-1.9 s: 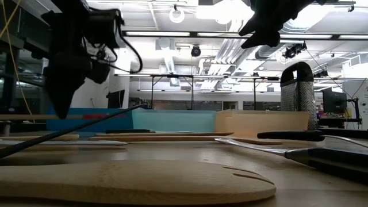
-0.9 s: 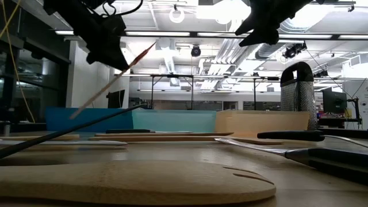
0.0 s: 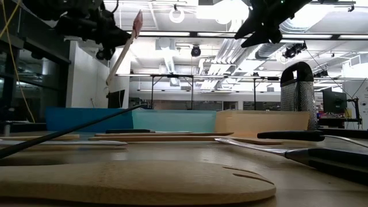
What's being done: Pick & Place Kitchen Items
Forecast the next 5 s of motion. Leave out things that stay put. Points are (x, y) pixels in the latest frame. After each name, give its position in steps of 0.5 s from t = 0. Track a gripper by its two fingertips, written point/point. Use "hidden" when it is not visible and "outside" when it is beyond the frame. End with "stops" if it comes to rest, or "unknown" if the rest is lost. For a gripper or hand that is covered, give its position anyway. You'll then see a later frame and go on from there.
red spatula with wooden handle: (125, 48) (119, 41) (117, 36) (118, 36) (119, 37) (119, 37) (118, 45) (115, 64) (112, 83) (110, 97) (109, 104)
robot's left gripper: (132, 42)/(131, 38) (122, 36)/(121, 33) (122, 29)/(120, 26) (123, 33)/(122, 30) (124, 34)/(122, 31) (124, 34)/(123, 31) (126, 40)/(126, 38) (125, 65)/(126, 63) (117, 79)/(118, 79) (110, 99)/(111, 99) (107, 107)/(108, 107)

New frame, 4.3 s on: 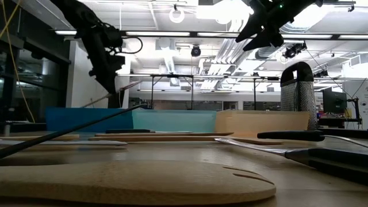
red spatula with wooden handle: (110, 95) (109, 101) (108, 108) (108, 112) stops
robot's left gripper: (112, 95)/(113, 96) (107, 104)/(108, 104) (106, 110)/(107, 111) (104, 104)/(107, 105) (122, 89)/(125, 87) (131, 84)/(135, 81) (140, 101)/(148, 98) (140, 121)/(150, 120) (138, 131)/(146, 131) (135, 135)/(140, 136) (135, 136)/(137, 136)
robot's right gripper: (236, 42)/(243, 50) (236, 41)/(243, 50) (236, 41)/(243, 50) (237, 42)/(244, 51) (241, 47)/(248, 55) stops

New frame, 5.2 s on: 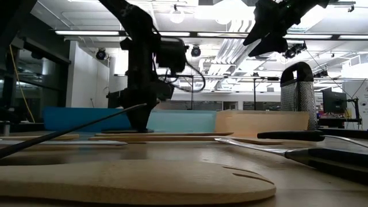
black-handled knife: (144, 131) (182, 81) (210, 36) (220, 11) (221, 9) (220, 9) (220, 11) (222, 21) (235, 51) (247, 69) (252, 87)
robot's left gripper: (140, 131)/(142, 131) (174, 85)/(177, 83) (213, 37)/(216, 33) (220, 9)/(222, 5) (220, 9)/(222, 5) (220, 10)/(222, 6) (220, 10)/(222, 6) (218, 18)/(223, 5) (210, 34)/(216, 23) (199, 51)/(207, 44) (185, 61)/(192, 58)
robot's right gripper: (244, 45)/(249, 56) (255, 35)/(259, 47) (256, 29)/(258, 42) (239, 8)/(236, 24) (224, 13)/(220, 28) (217, 18)/(214, 31) (216, 24)/(215, 28) (217, 33)/(217, 37) (241, 70)/(242, 71) (259, 87)/(261, 86) (271, 109)/(271, 107)

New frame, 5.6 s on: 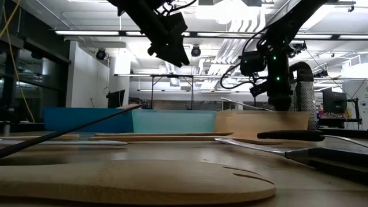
black-handled knife: (259, 108) (262, 120) (265, 130) stops
robot's left gripper: (181, 66)/(188, 63) (179, 67)/(186, 65) (177, 70)/(183, 68) (175, 71)/(182, 69) (170, 74)/(176, 73) (162, 79)/(167, 79) stops
robot's right gripper: (284, 119)/(284, 117) (284, 120)/(285, 117) (278, 118)/(281, 115) (274, 112)/(283, 112) (263, 83)/(275, 88) (275, 73)/(287, 79) (319, 97)/(333, 101) (321, 111)/(332, 118) (322, 121)/(331, 126) (327, 155)/(337, 152) (335, 154)/(337, 153)

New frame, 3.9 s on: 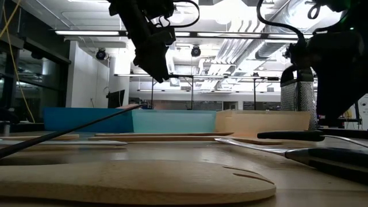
black turner with metal neck: (333, 137) (333, 137) (333, 137) (320, 116) (284, 84) (254, 67) (240, 58) (233, 55) (233, 54) (232, 54) (219, 59)
robot's left gripper: (162, 81)/(168, 78) (162, 81)/(168, 78) (162, 81)/(168, 78) (169, 76)/(172, 72) (190, 41)/(190, 37) (190, 45)/(191, 44) (195, 43)/(197, 42) (199, 44)/(201, 44) (204, 38)/(207, 35) (204, 38)/(206, 37) (203, 39)/(204, 38)
robot's right gripper: (320, 116)/(329, 122) (327, 152)/(336, 150) (335, 154)/(337, 153) (321, 119)/(321, 119) (275, 90)/(275, 89) (245, 67)/(244, 66) (230, 59)/(230, 59) (224, 54)/(223, 54) stops

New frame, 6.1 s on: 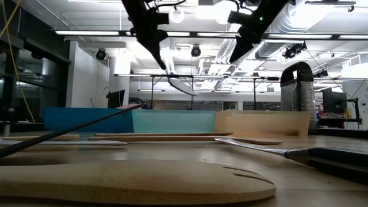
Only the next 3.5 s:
black turner with metal neck: (170, 79) (155, 83) (139, 87) (127, 92) (119, 99) (111, 106) (109, 108) (109, 109)
robot's left gripper: (156, 57)/(158, 58) (137, 61)/(141, 60) (118, 77)/(122, 76) (107, 83)/(110, 82) (103, 89)/(106, 88) (90, 98)/(96, 98) (90, 96)/(99, 95) (108, 83)/(114, 77)

